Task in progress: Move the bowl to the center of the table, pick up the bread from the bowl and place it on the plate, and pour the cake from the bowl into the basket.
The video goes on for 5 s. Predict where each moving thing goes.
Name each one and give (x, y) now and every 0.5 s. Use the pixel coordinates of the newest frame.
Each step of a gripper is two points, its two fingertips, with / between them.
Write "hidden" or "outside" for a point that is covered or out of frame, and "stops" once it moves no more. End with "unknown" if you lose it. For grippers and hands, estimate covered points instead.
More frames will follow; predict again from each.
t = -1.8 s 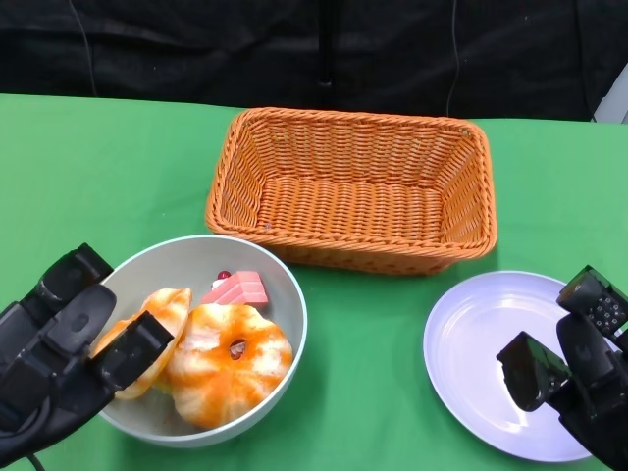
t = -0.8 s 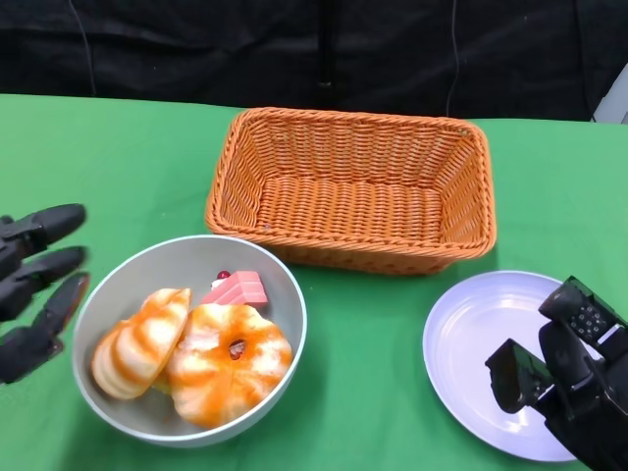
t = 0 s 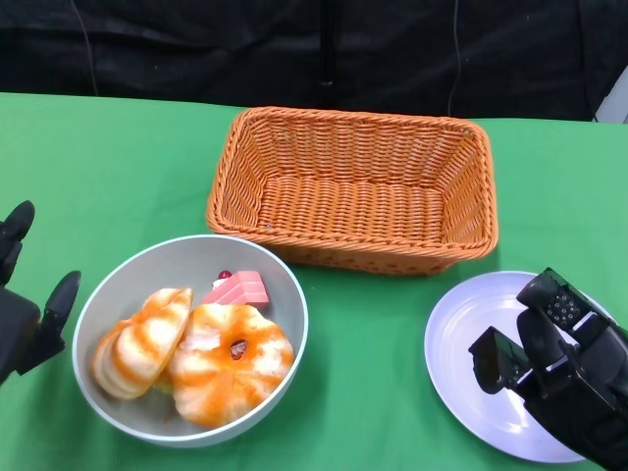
pale grey-green bowl: (190, 340) (190, 340) (190, 341) (196, 339) (204, 336) (212, 333) (247, 346) (285, 361) (291, 362) (298, 363) (302, 364)
striped ring bread: (142, 344) (142, 344) (142, 344) (149, 343) (158, 341) (166, 340) (199, 348) (235, 358) (240, 358) (246, 358) (250, 358)
orange and white ring bread: (229, 364) (229, 364) (227, 366) (235, 362) (244, 358) (253, 354) (285, 371) (318, 391) (324, 392) (329, 393) (334, 394)
salmon pink cake slice: (237, 293) (237, 293) (238, 294) (242, 291) (246, 286) (251, 282) (287, 297) (326, 313) (333, 316) (339, 318) (343, 320)
left gripper: (77, 273)/(29, 203) (85, 280)/(54, 239) (80, 285)/(59, 255) (94, 286)/(75, 255) (110, 286)/(94, 253) (126, 286)/(112, 251) (167, 295)/(156, 252) (209, 305)/(201, 253) (213, 307)/(207, 258) (218, 309)/(214, 263) (201, 301)/(205, 257)
right gripper: (525, 312)/(518, 298) (516, 311)/(509, 297) (515, 311)/(508, 297) (517, 310)/(510, 297) (519, 310)/(513, 296) (522, 309)/(515, 295) (521, 308)/(514, 294) (516, 309)/(509, 294) (464, 346)/(447, 313) (413, 383)/(386, 333) (365, 405)/(328, 342)

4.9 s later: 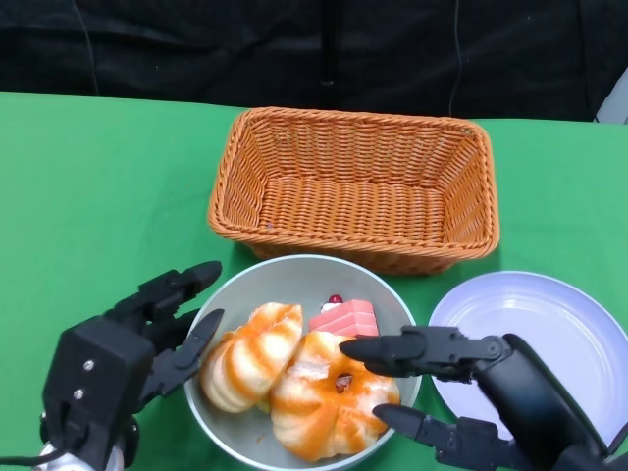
striped ring bread: (250, 358) (250, 358) (250, 358) (250, 358) (250, 358) (250, 358) (251, 358) (251, 357) (254, 357) (255, 349) (252, 335)
left gripper: (221, 310)/(219, 266) (146, 275)/(166, 234) (123, 287)/(141, 262) (112, 312)/(124, 305) (108, 318)/(117, 318) (108, 312)/(118, 312) (110, 310)/(120, 309) stops
right gripper: (375, 410)/(341, 347) (337, 390)/(292, 328) (318, 386)/(267, 320) (303, 386)/(248, 316) (296, 390)/(237, 314) (295, 393)/(234, 314) (291, 385)/(236, 317) (288, 377)/(238, 320) (289, 366)/(246, 331) (289, 354)/(248, 328) (286, 341)/(243, 315)

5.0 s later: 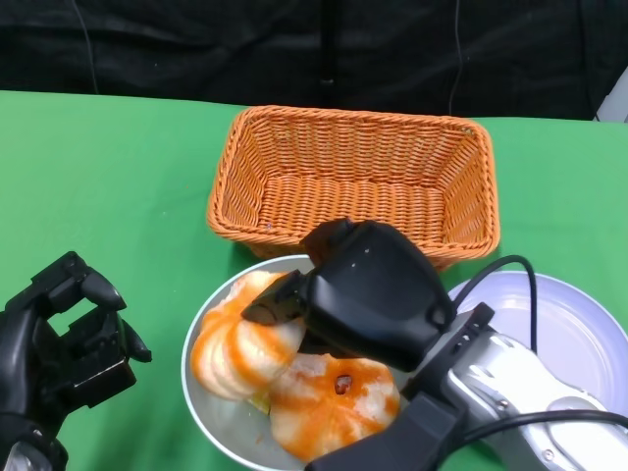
striped ring bread: (252, 335) (342, 306) (496, 290) (570, 321) (534, 308) (509, 303) (497, 299) (492, 311) (496, 348) (499, 372) (502, 378)
right gripper: (286, 341)/(243, 315) (390, 321)/(354, 302) (549, 320)/(508, 292) (618, 341)/(578, 317) (578, 321)/(541, 299) (550, 311)/(512, 292) (529, 314)/(507, 272) (515, 322)/(505, 261) (513, 336)/(500, 268) (495, 340)/(478, 283) (453, 328)/(430, 311)

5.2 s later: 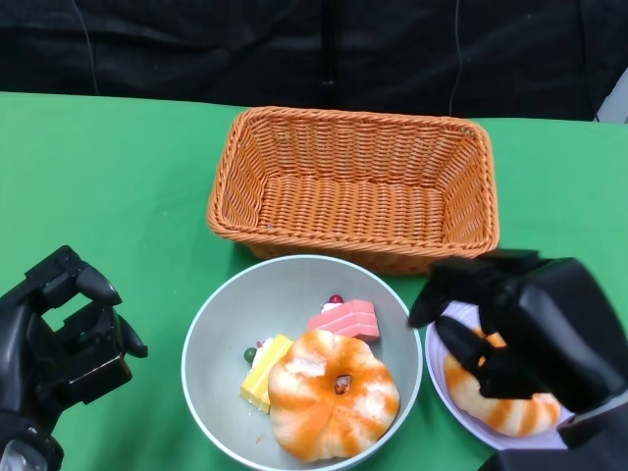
orange and white ring bread: (334, 394) (334, 394) (334, 394) (334, 394) (334, 394) (334, 394) (332, 395) (331, 395) (328, 395) (322, 398) (319, 393)
left gripper: (109, 304)/(120, 301) (110, 302)/(122, 299) (118, 300)/(130, 298) stops
right gripper: (437, 323)/(410, 323) (373, 393)/(345, 379) (370, 416)/(317, 351) (362, 399)/(306, 336) (350, 392)/(295, 331) (340, 387)/(285, 328) (337, 385)/(281, 328) (334, 384)/(278, 328) (328, 381)/(274, 329) (321, 380)/(272, 343) (320, 373)/(271, 340)

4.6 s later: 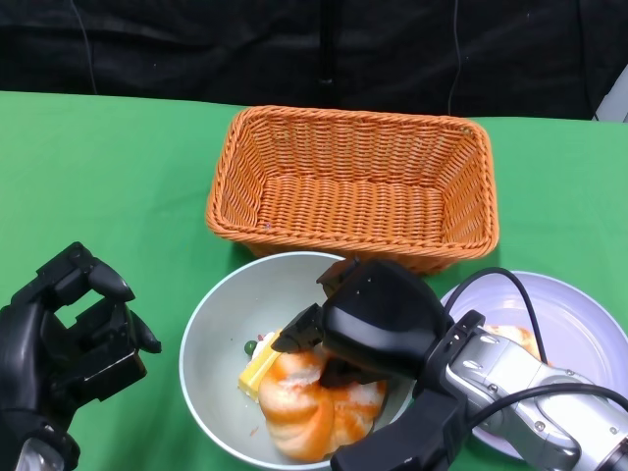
orange and white ring bread: (321, 399) (319, 392) (334, 342) (390, 264) (504, 214) (565, 209) (600, 233) (578, 259) (547, 300) (539, 295) (532, 291)
right gripper: (320, 380)/(272, 346) (320, 371)/(271, 339) (350, 325)/(305, 296) (428, 253)/(393, 239) (542, 215)/(508, 185) (599, 211)/(568, 179) (626, 233)/(603, 202) (606, 259)/(583, 231) (571, 298)/(554, 274) (565, 296)/(548, 271) (558, 293)/(543, 268)

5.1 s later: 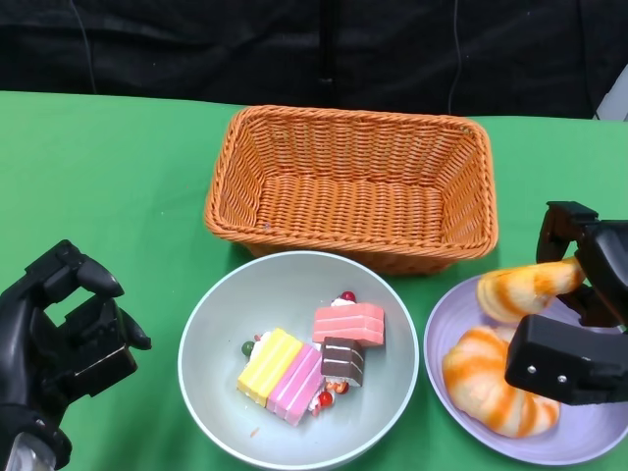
orange and white ring bread: (531, 290) (533, 284) (534, 283) (519, 285) (511, 289) (515, 291) stops
left gripper: (110, 297)/(123, 293) (110, 297)/(123, 293) (110, 297)/(123, 293) (110, 297)/(123, 293) (111, 297)/(123, 293) (112, 298)/(125, 294) (114, 302)/(128, 298) (117, 305)/(130, 301) (107, 364)/(153, 351) (98, 422)/(176, 401) (102, 414)/(193, 391)
right gripper: (556, 292)/(542, 267) (558, 287)/(545, 262) (557, 286)/(544, 259) (543, 279)/(536, 229) (535, 260)/(543, 186) (530, 261)/(533, 200) (521, 277)/(509, 242) (511, 292)/(486, 285) (508, 314)/(479, 307) (504, 336)/(473, 330) (499, 332)/(468, 326)

